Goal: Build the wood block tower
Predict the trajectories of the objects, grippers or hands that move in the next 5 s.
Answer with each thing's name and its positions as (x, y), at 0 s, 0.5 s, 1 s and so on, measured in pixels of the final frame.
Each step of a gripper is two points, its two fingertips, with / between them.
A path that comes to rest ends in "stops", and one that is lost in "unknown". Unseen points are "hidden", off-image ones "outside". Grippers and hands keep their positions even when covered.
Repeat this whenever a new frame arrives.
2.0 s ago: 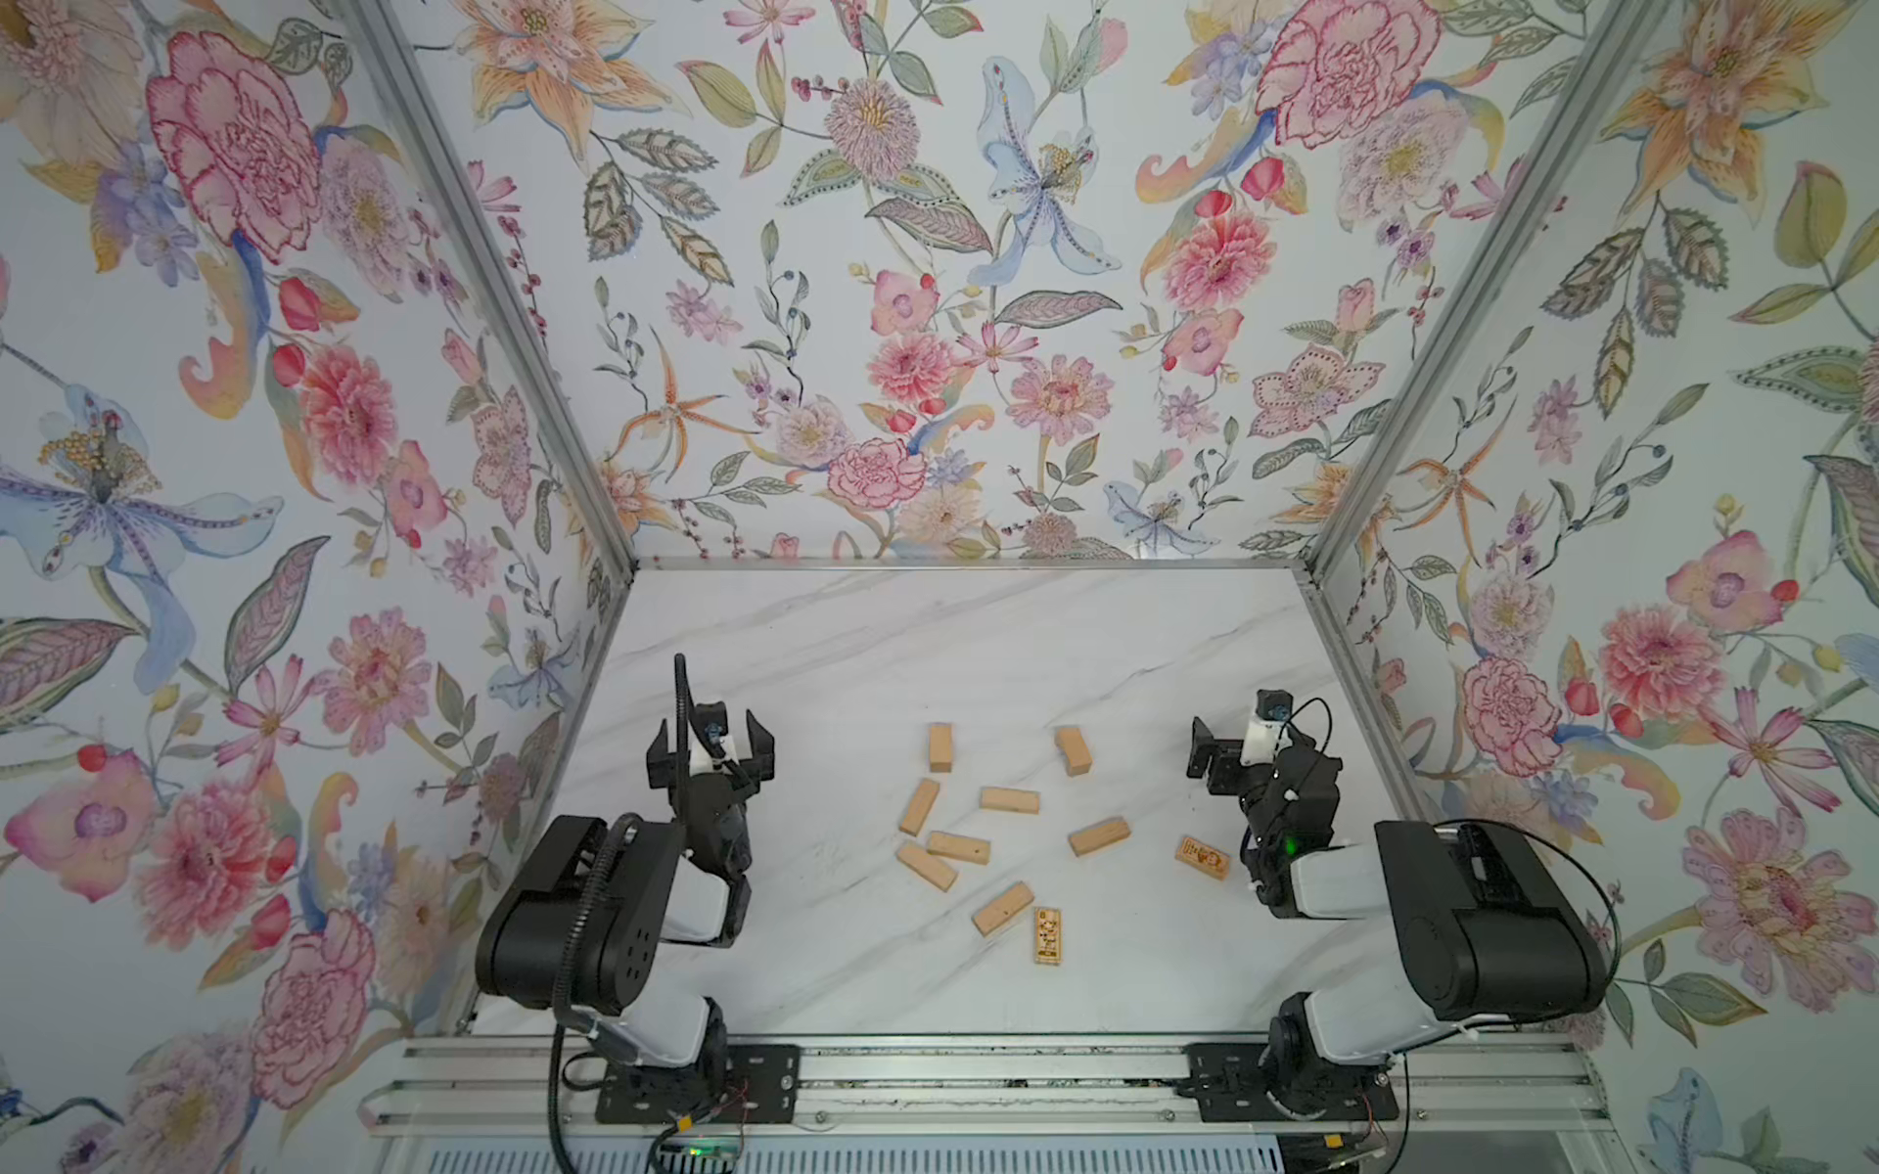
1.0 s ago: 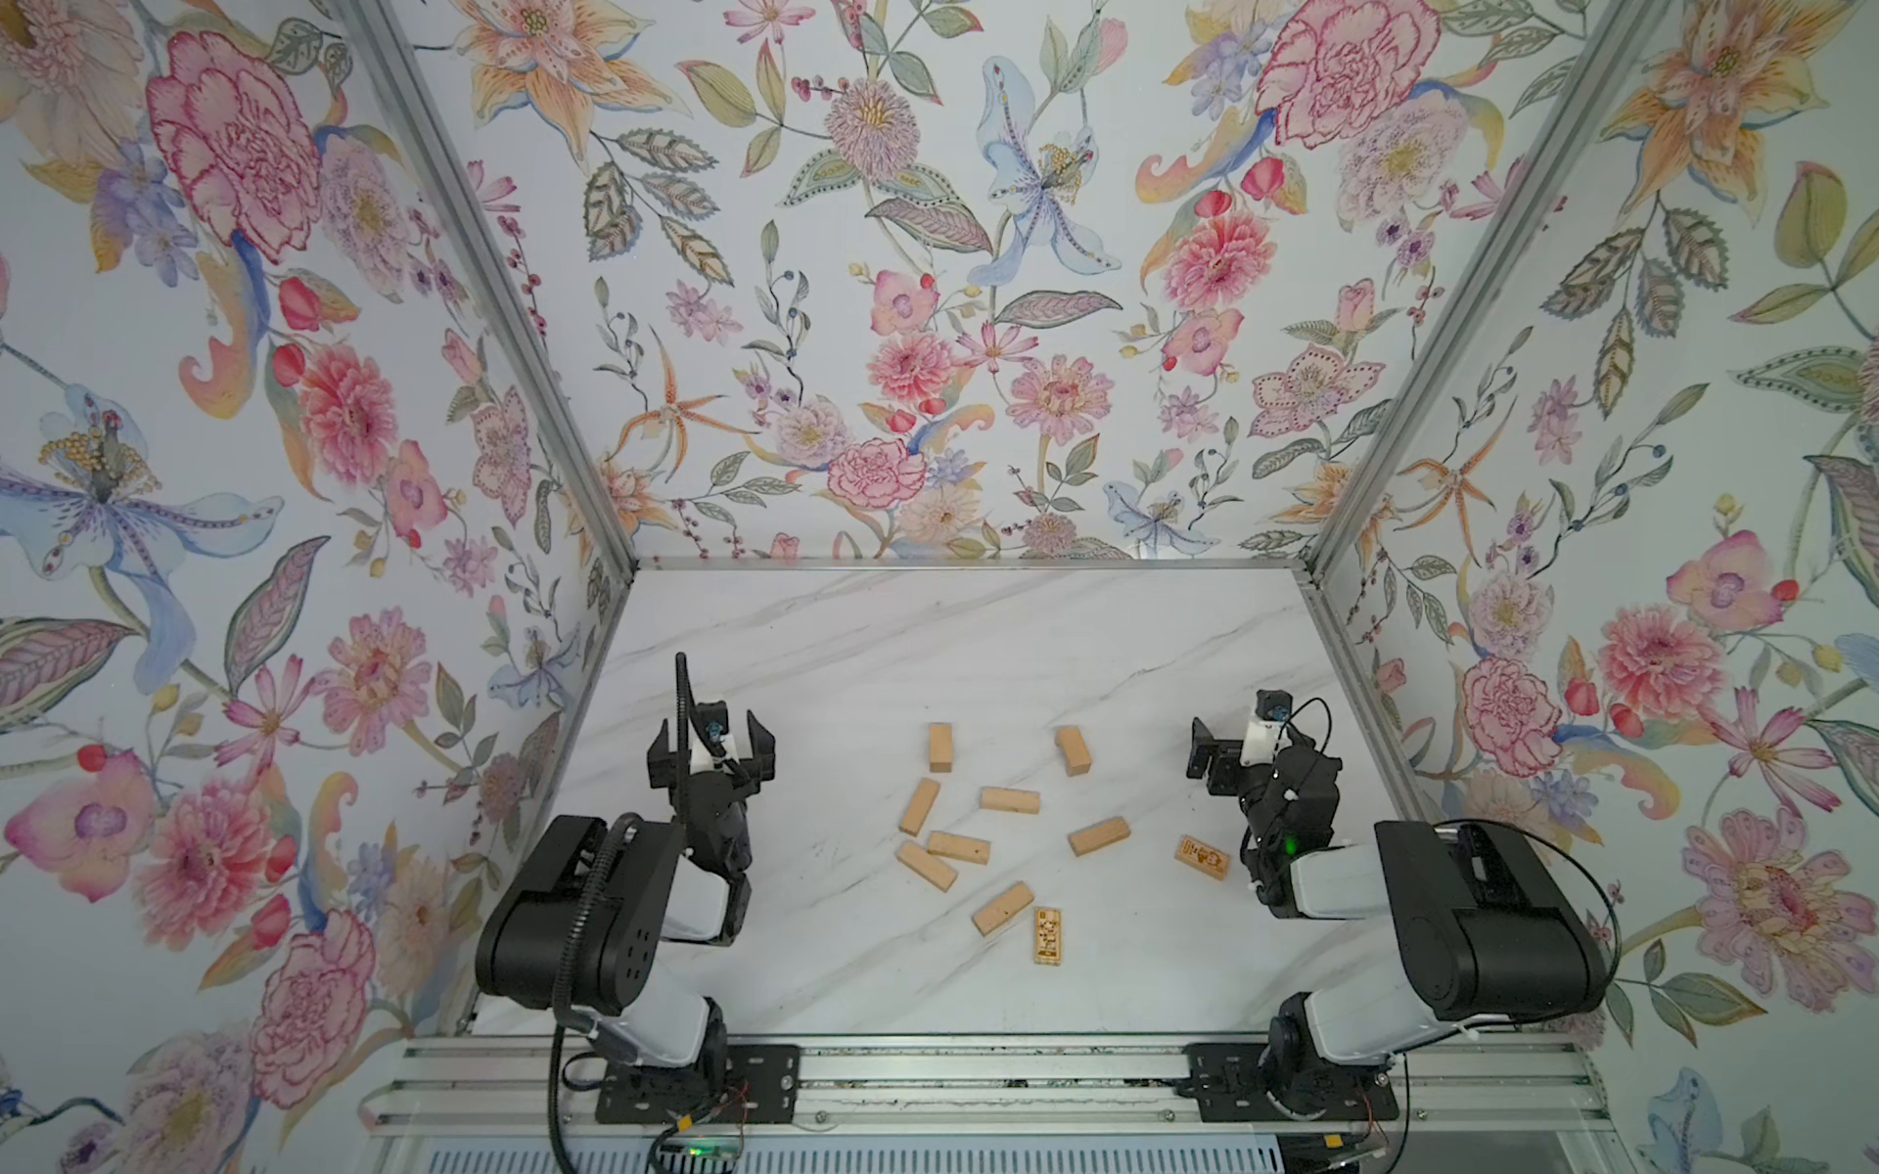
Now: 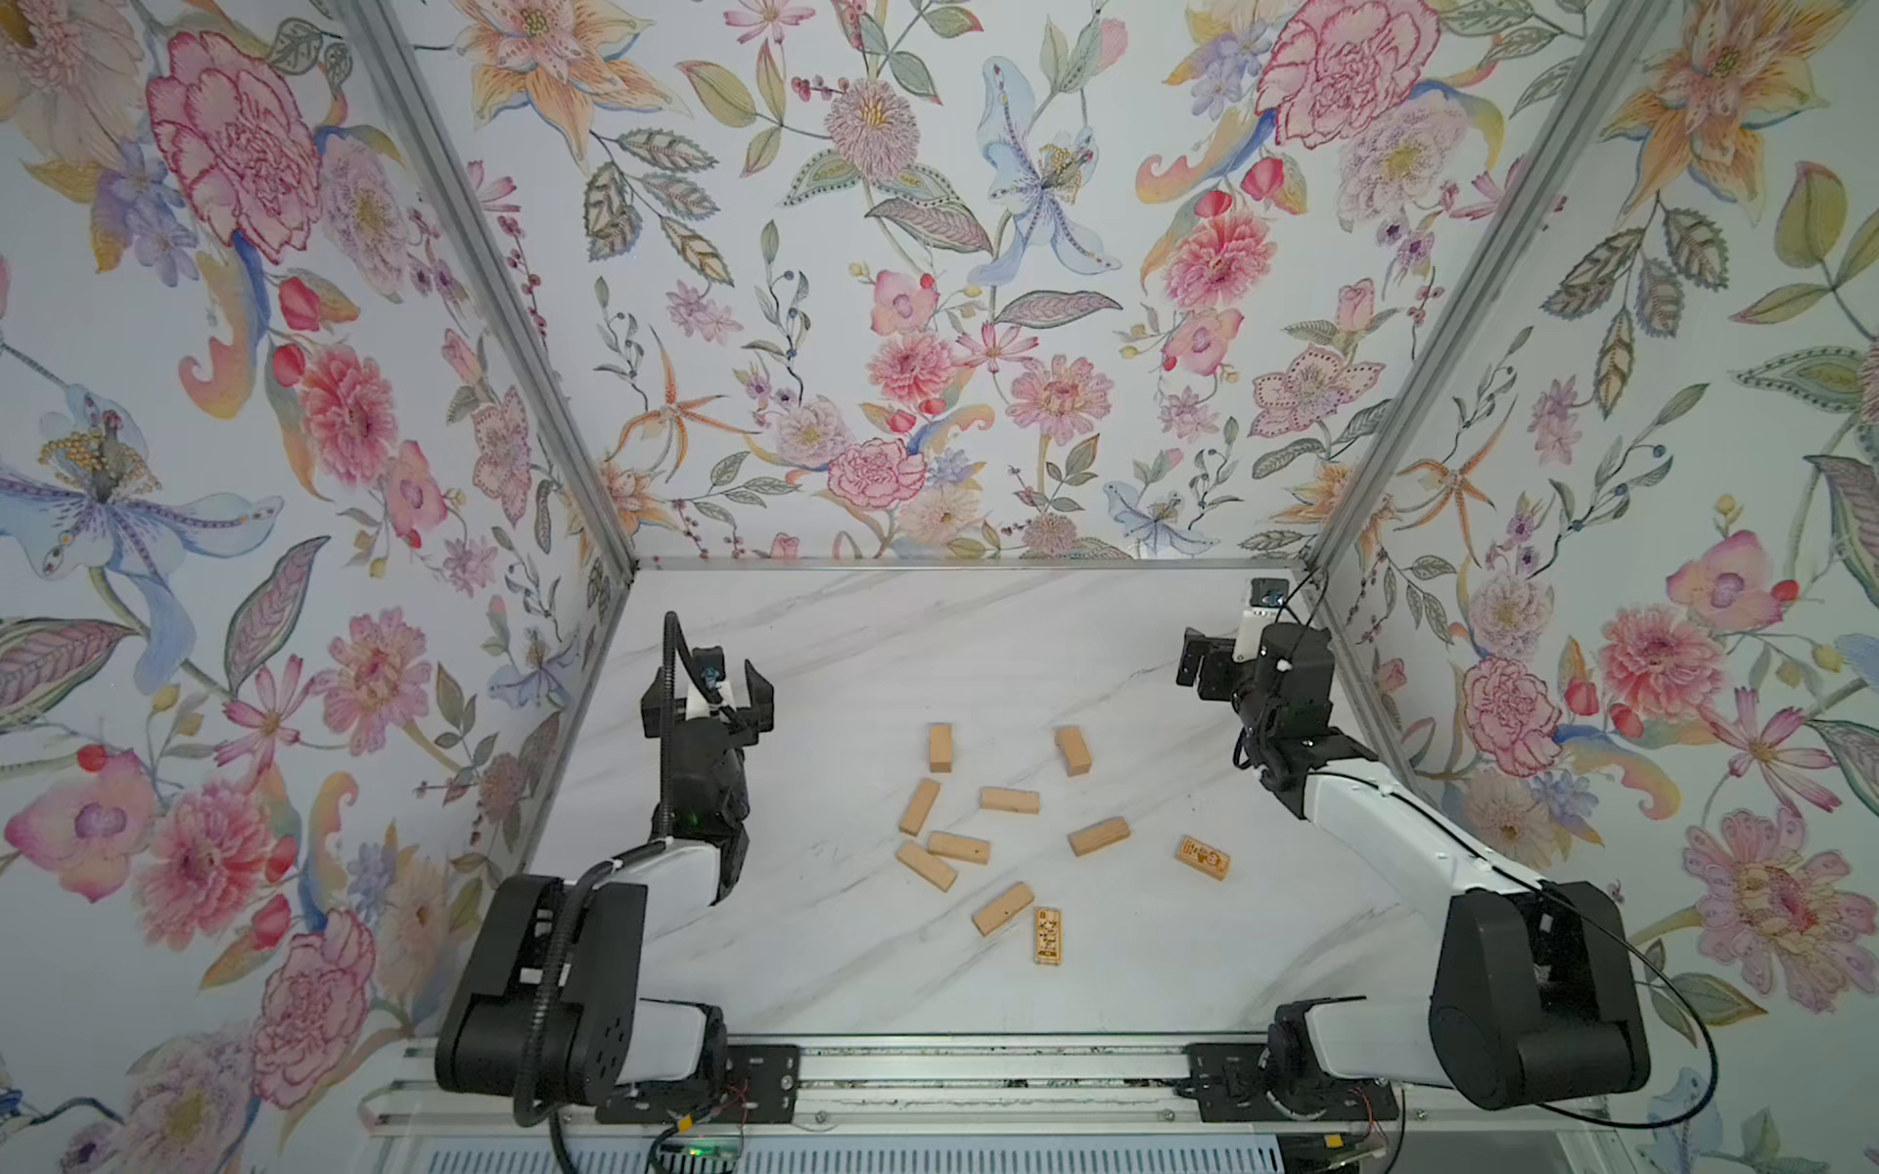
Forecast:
plain wooden block: (1072, 748) (1072, 748) (1072, 748) (1072, 748) (1072, 748) (1072, 748) (1072, 748) (1066, 748) (1048, 740) stops
robot's left gripper: (666, 671)/(747, 664) (784, 626)/(866, 634) (844, 650)/(923, 657) (841, 668)/(919, 681) (840, 673)/(917, 689) (828, 676)/(906, 691) (823, 680)/(901, 695) (816, 692)/(894, 705) (813, 697)/(892, 710) (816, 699)/(894, 711) (834, 713)/(907, 724)
robot's right gripper: (1189, 634)/(1266, 639) (1118, 676)/(1181, 678) (1068, 718)/(1112, 714) (1051, 739)/(1090, 736) (1047, 739)/(1079, 735) (1048, 736)/(1081, 733) (1053, 744)/(1085, 741) (1056, 751)/(1075, 749) (1038, 739)/(1057, 738) (1021, 738)/(1048, 736) (1017, 709)/(1074, 709)

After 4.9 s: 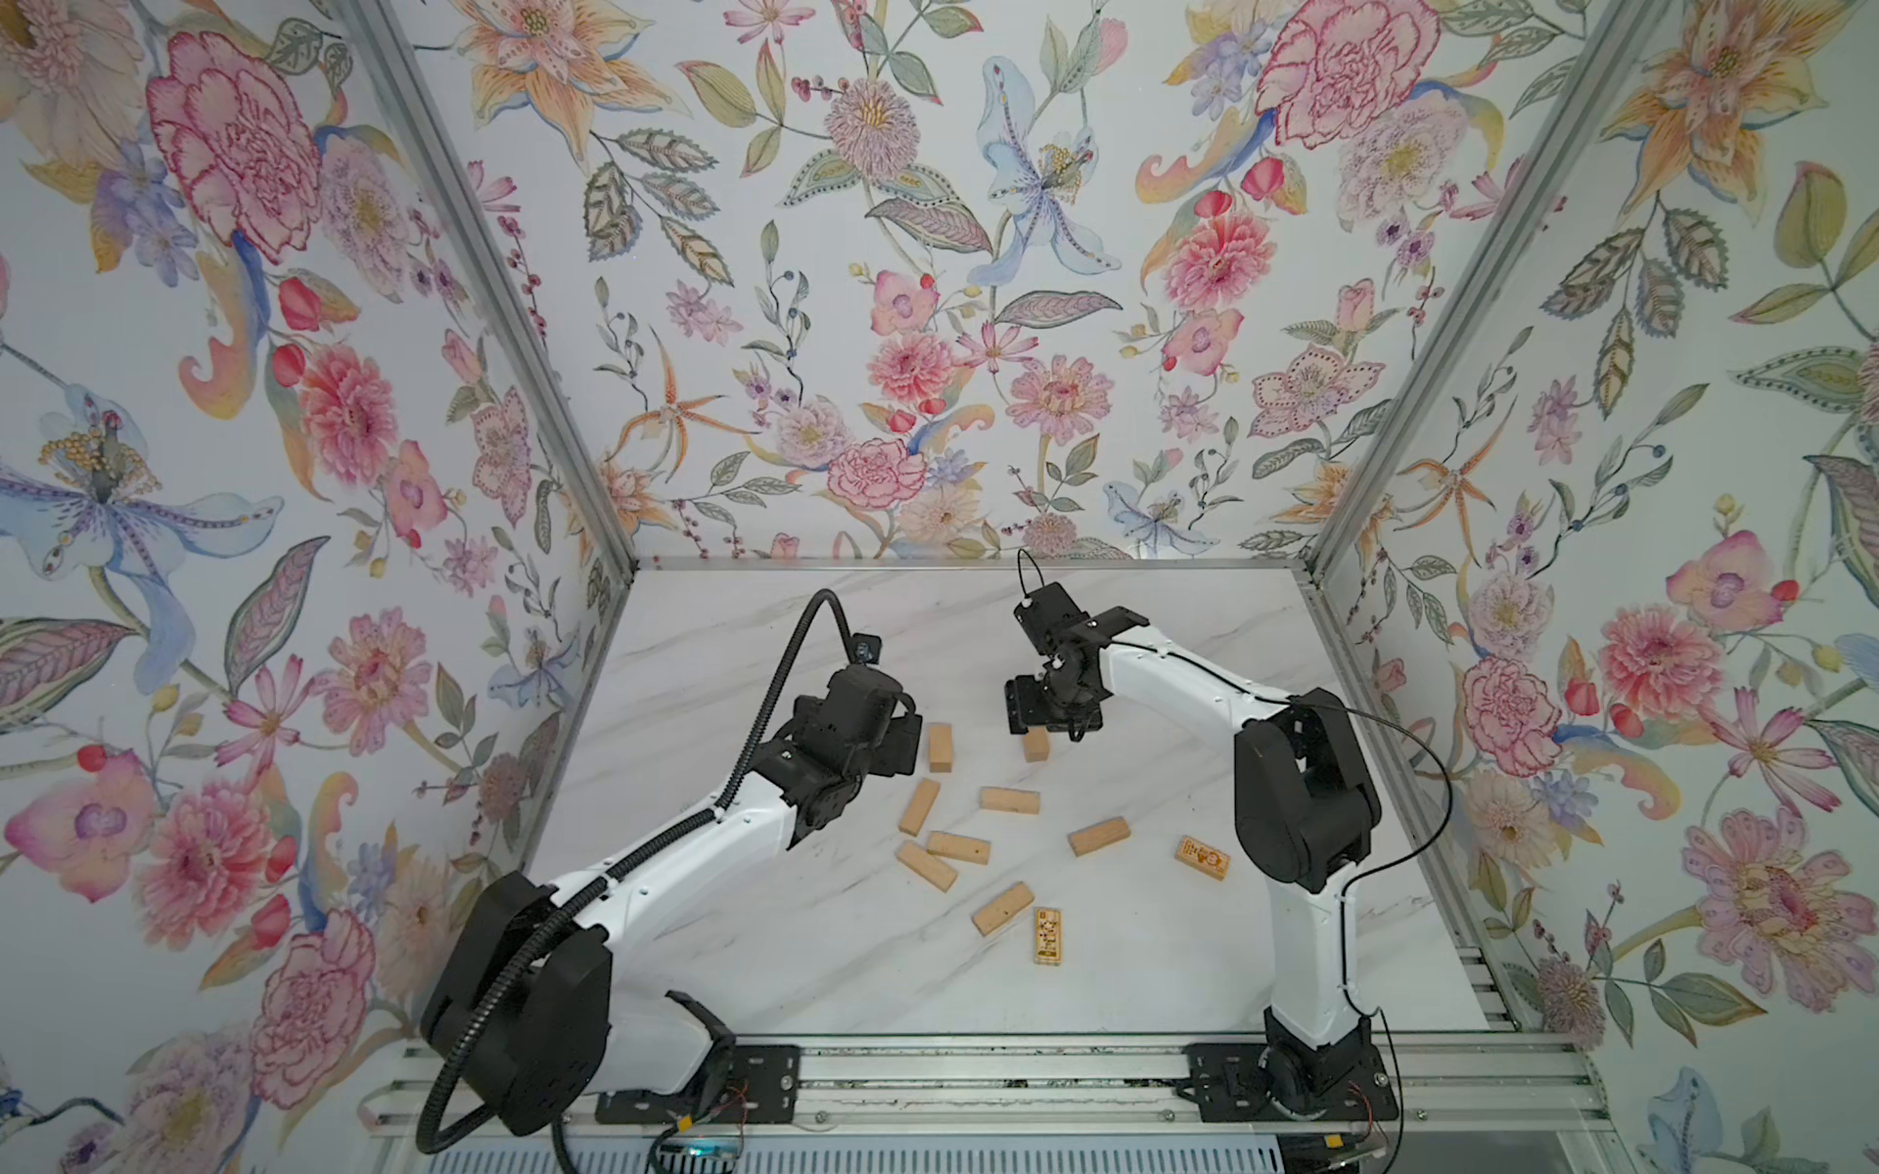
plain wooden block: (939, 745) (939, 745) hidden hidden hidden hidden hidden (992, 740) stops
robot's left gripper: (828, 709)/(904, 721) (871, 727)/(932, 732) (908, 735)/(955, 737) (915, 742)/(956, 745) (927, 742)/(955, 743) (943, 735)/(964, 736) (968, 734)/(989, 735) (981, 737)/(1002, 737) (983, 724)/(1025, 724) (912, 686)/(981, 684) (798, 717)/(878, 710)
robot's right gripper: (1012, 725)/(1062, 724) (1065, 703)/(1138, 708) (1095, 721)/(1171, 730) (1122, 733)/(1198, 746) (1129, 740)/(1204, 755) (1137, 738)/(1212, 754) (1145, 752)/(1220, 768) (1161, 752)/(1236, 770) (1170, 753)/(1245, 771) (1103, 752)/(1178, 758) (1011, 744)/(1080, 741)

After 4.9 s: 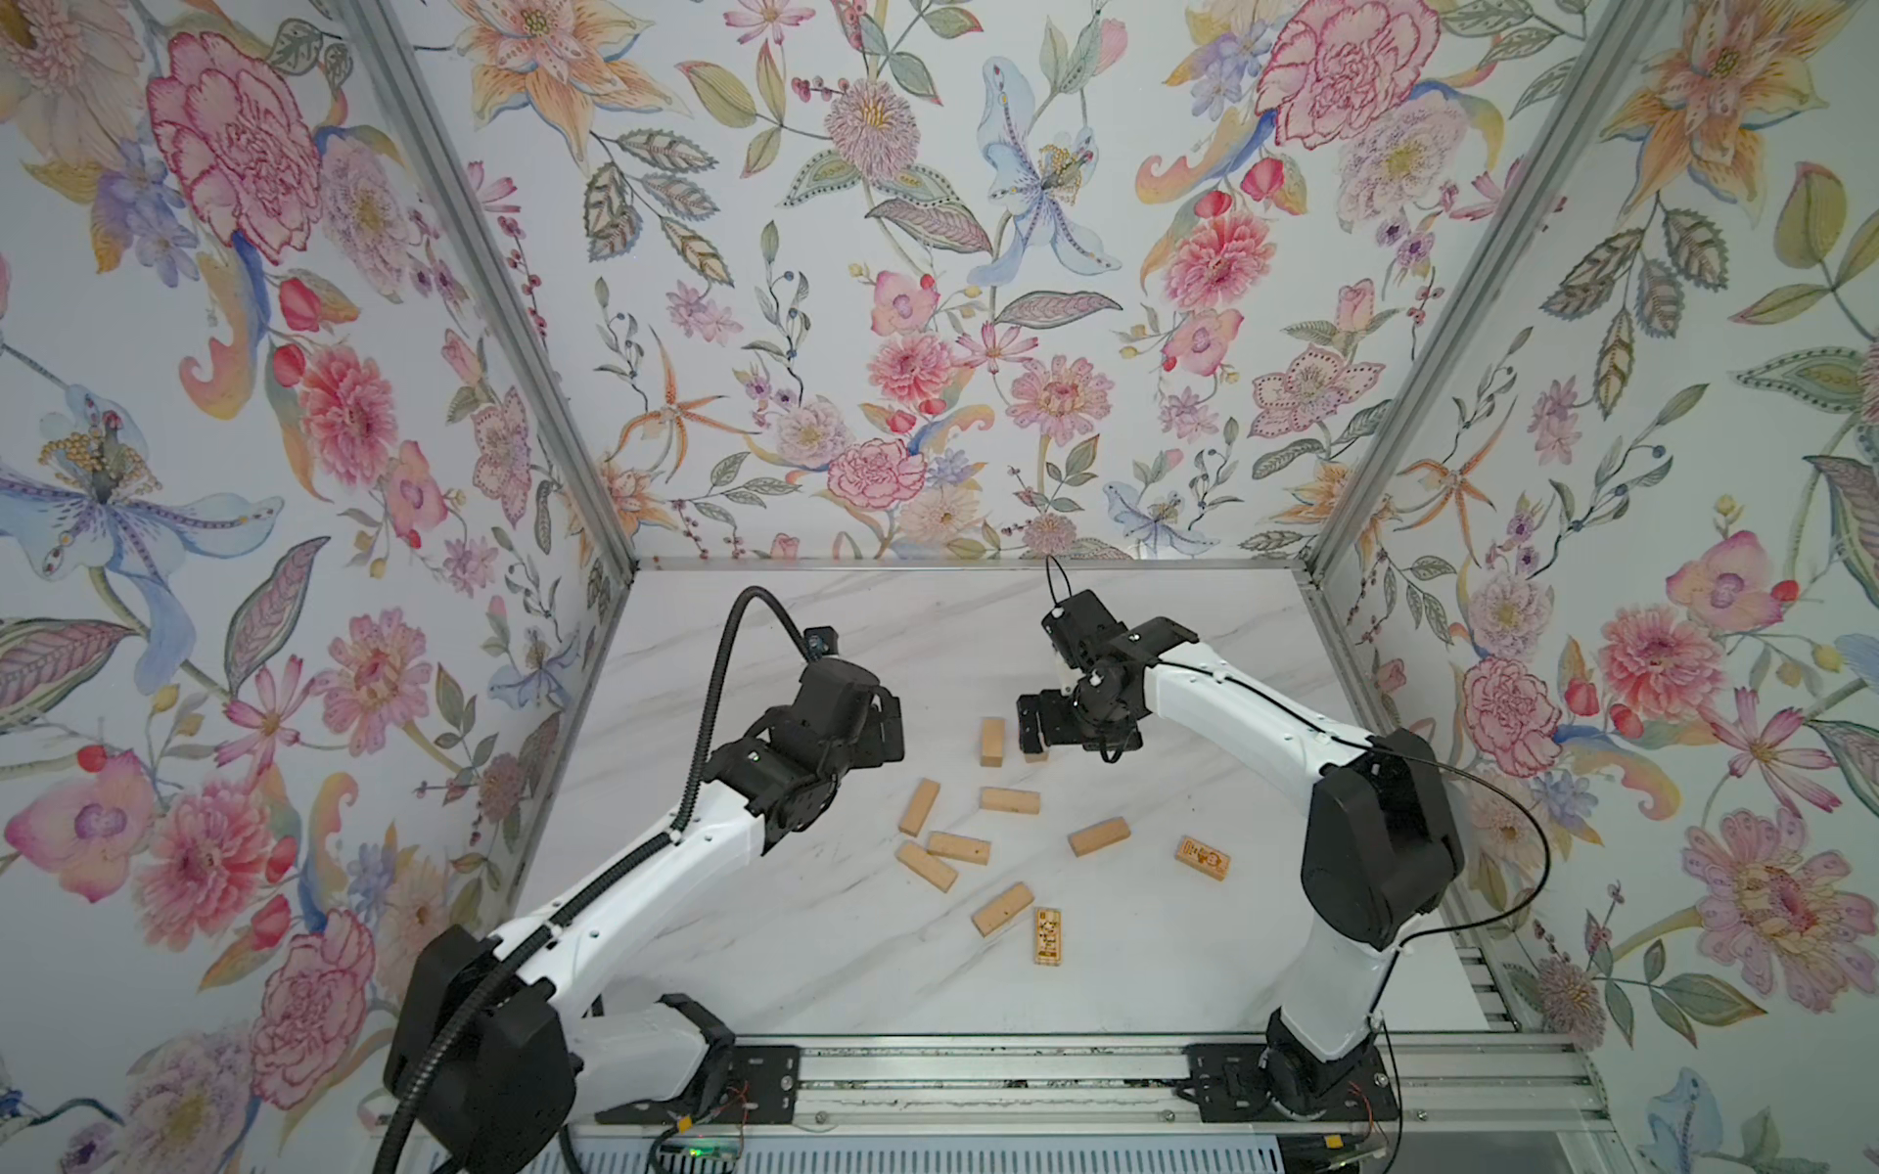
robot's left gripper: (810, 716)/(889, 709) (764, 729)/(845, 718) (746, 726)/(826, 713) (738, 721)/(818, 709) (734, 720)/(814, 709) (732, 721)/(812, 708) (734, 724)/(813, 712) (739, 723)/(819, 712) (749, 737)/(827, 729) (831, 785)/(905, 803) (854, 799)/(927, 822)
robot's right gripper: (1022, 745)/(1092, 743) (987, 739)/(1054, 736) (977, 739)/(1043, 735) (976, 740)/(1042, 733) (984, 749)/(1039, 744) (991, 749)/(1032, 744) (992, 747)/(1033, 746) (983, 738)/(1047, 738) (1021, 744)/(1095, 738) (1060, 835)/(1134, 824) (1069, 823)/(1140, 816)

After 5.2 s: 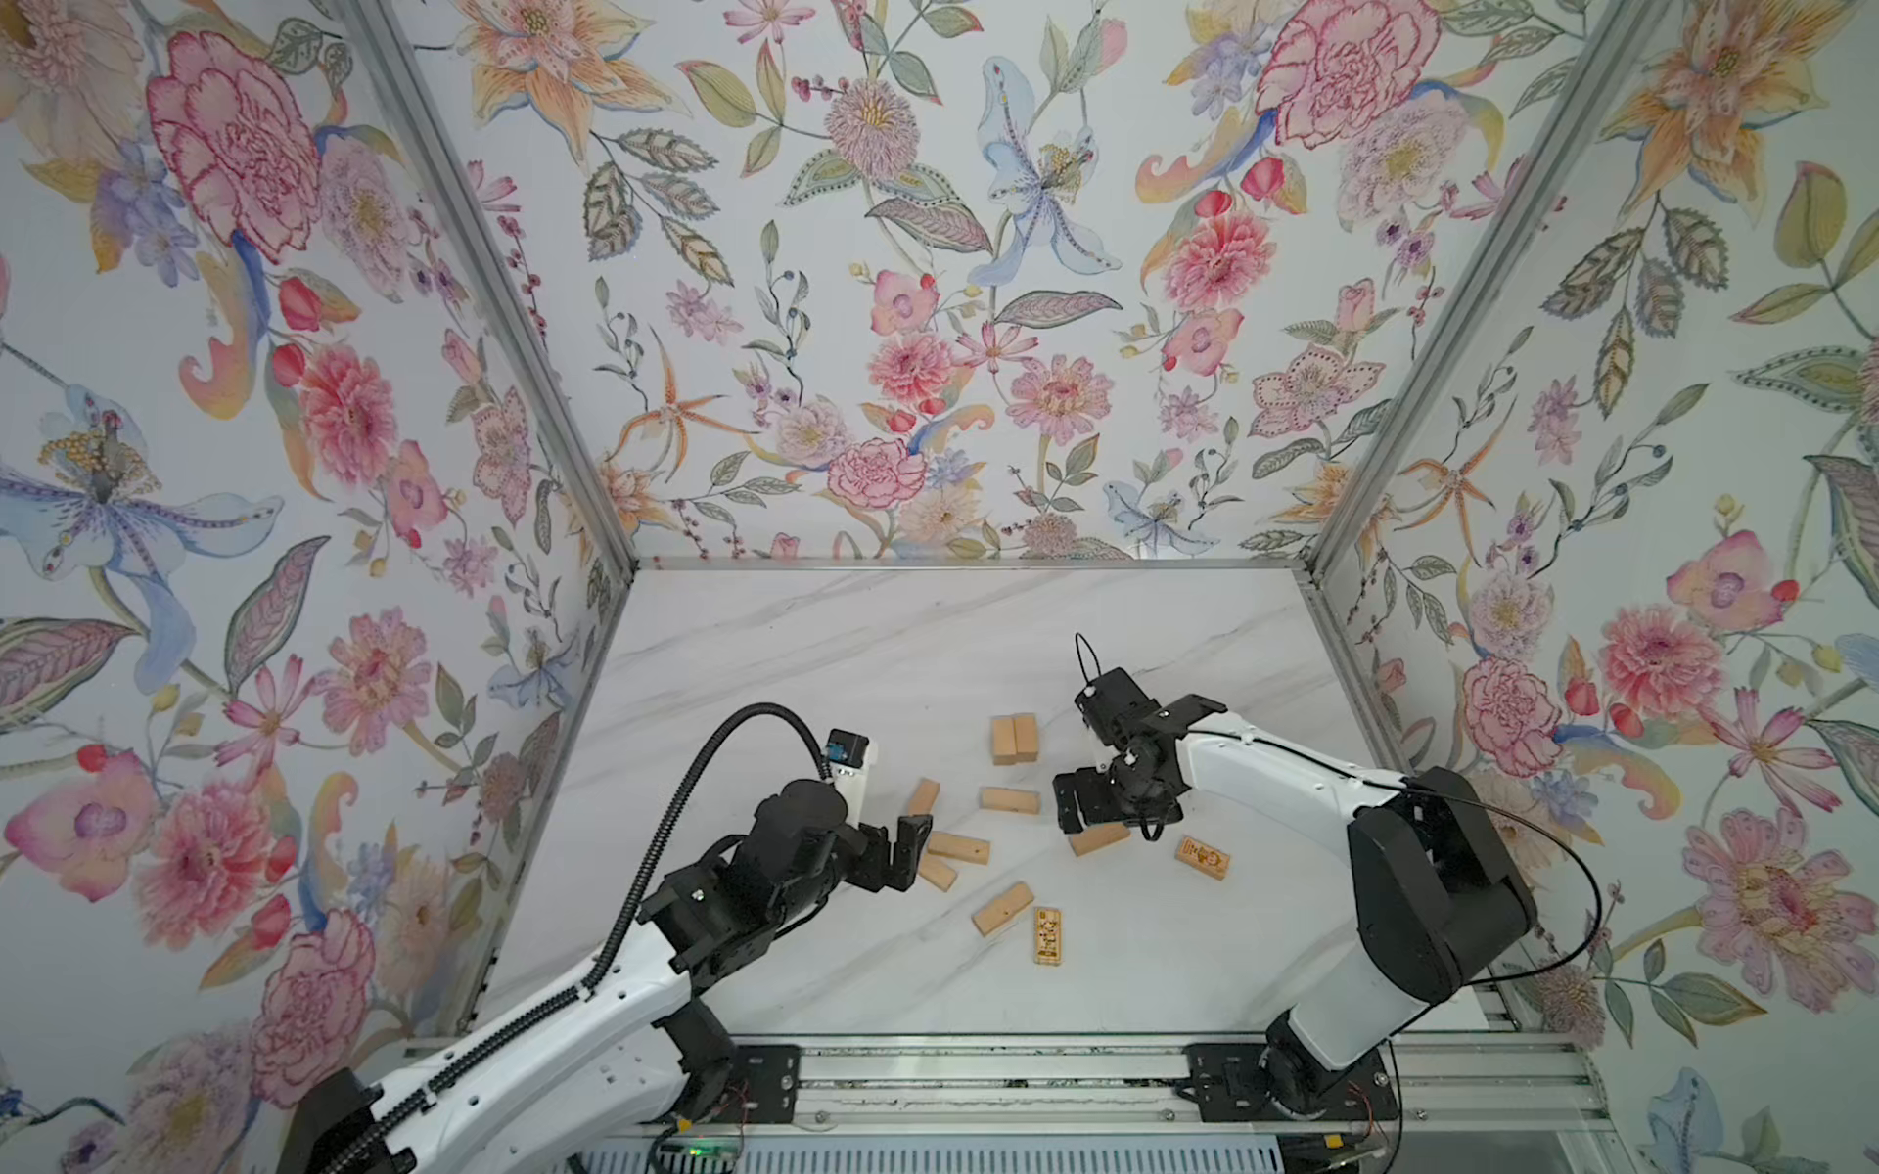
plain wooden block: (1098, 836) (1098, 836) (1098, 836) (1090, 816) (1061, 758) (1033, 728) (1015, 711) stops
robot's left gripper: (859, 799)/(931, 823) (869, 797)/(940, 824) (869, 797)/(940, 824) (865, 794)/(937, 822) (858, 781)/(930, 811) (822, 755)/(895, 778) (823, 745)/(893, 770) stops
robot's right gripper: (1062, 823)/(1132, 817) (1060, 840)/(1123, 832) (1066, 845)/(1121, 837) (1066, 844)/(1121, 837) (1023, 753)/(1078, 750) (994, 727)/(1047, 727) stops

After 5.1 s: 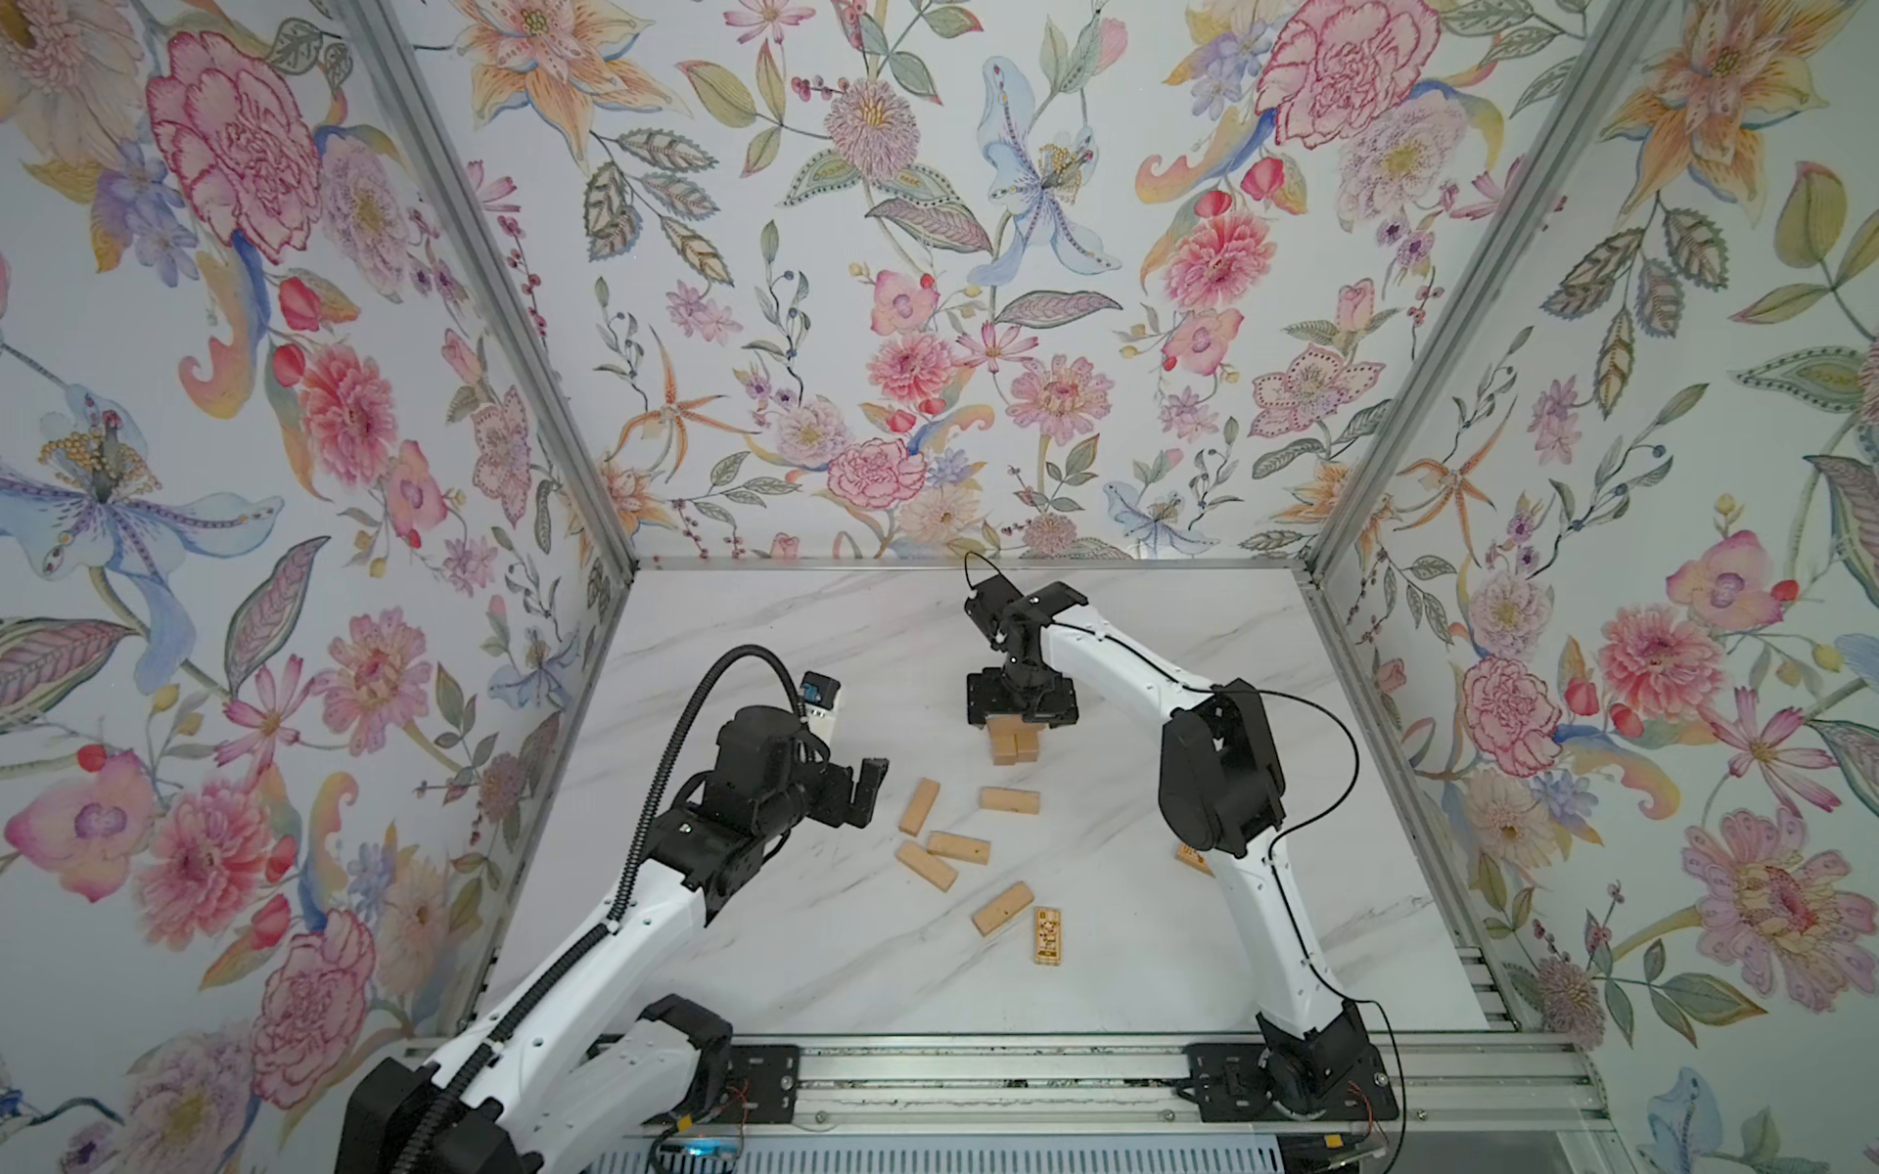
plain wooden block: (1007, 798) (1007, 798) (1007, 798) (1007, 798) (1007, 798) (1007, 798) (1007, 798) (1007, 798) (1007, 798) (1010, 787) (1025, 748)
robot's left gripper: (814, 739)/(885, 764) (807, 738)/(880, 762) (811, 761)/(885, 783) stops
robot's right gripper: (982, 725)/(1048, 724) (976, 725)/(1047, 725) (976, 792)/(1049, 789) (975, 795)/(1048, 797) (971, 789)/(1043, 792) (973, 787)/(1045, 791) (975, 783)/(1044, 791) (977, 790)/(1042, 799) (978, 795)/(1038, 803) (985, 800)/(1034, 806) (994, 755)/(1044, 761)

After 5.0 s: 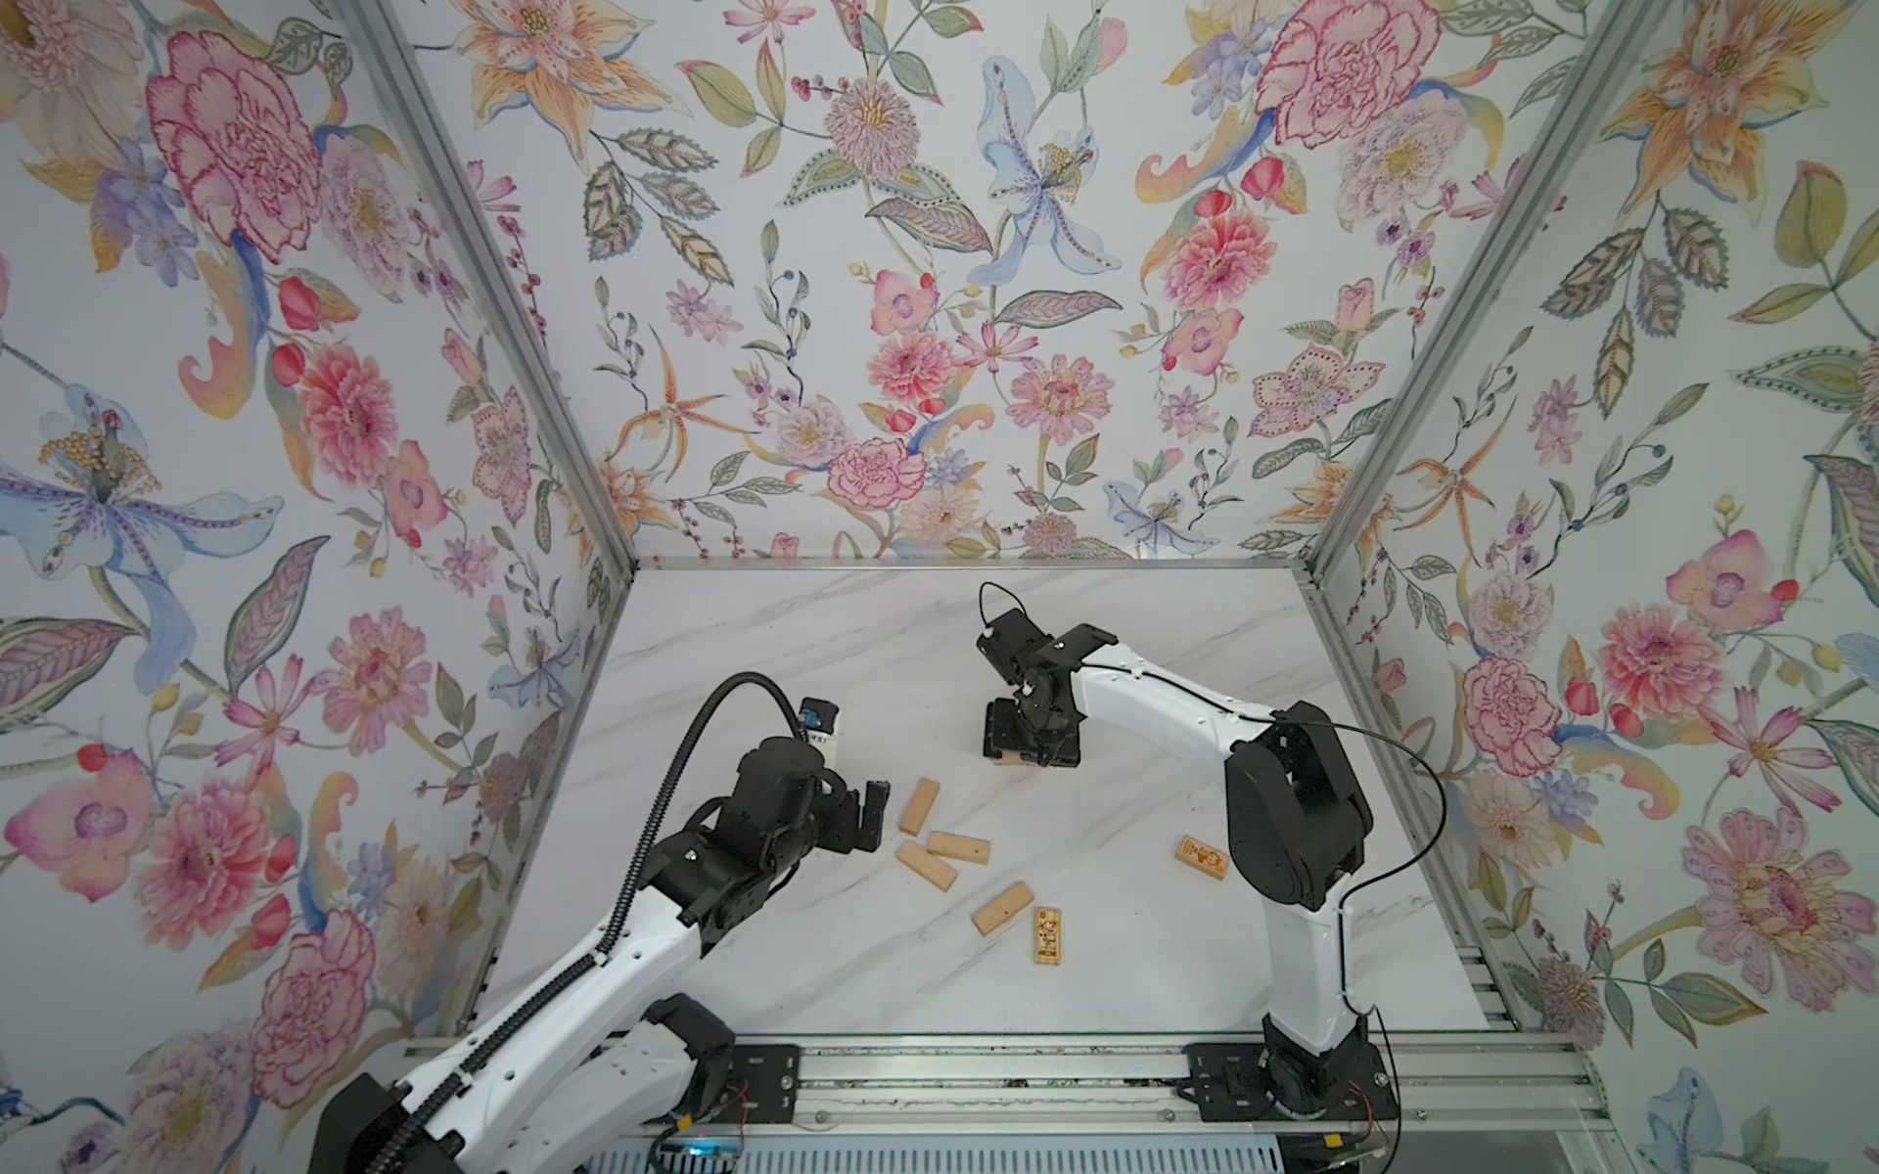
robot's left gripper: (811, 771)/(887, 788) (820, 755)/(895, 772) (824, 751)/(898, 768) (826, 745)/(900, 761) (826, 744)/(900, 760) (821, 742)/(895, 757) (820, 742)/(893, 756) (816, 742)/(890, 755) (816, 779)/(891, 788) (822, 817)/(895, 823) (819, 830)/(892, 833)
robot's right gripper: (994, 755)/(1044, 761) (991, 738)/(1042, 739) (991, 745)/(1041, 744) (1004, 743)/(1053, 742) (1000, 745)/(1049, 744) (993, 741)/(1042, 740) (978, 745)/(1045, 742) (978, 764)/(1050, 759) (1005, 809)/(1078, 802) (1113, 825)/(1186, 837) (999, 833)/(1057, 824)

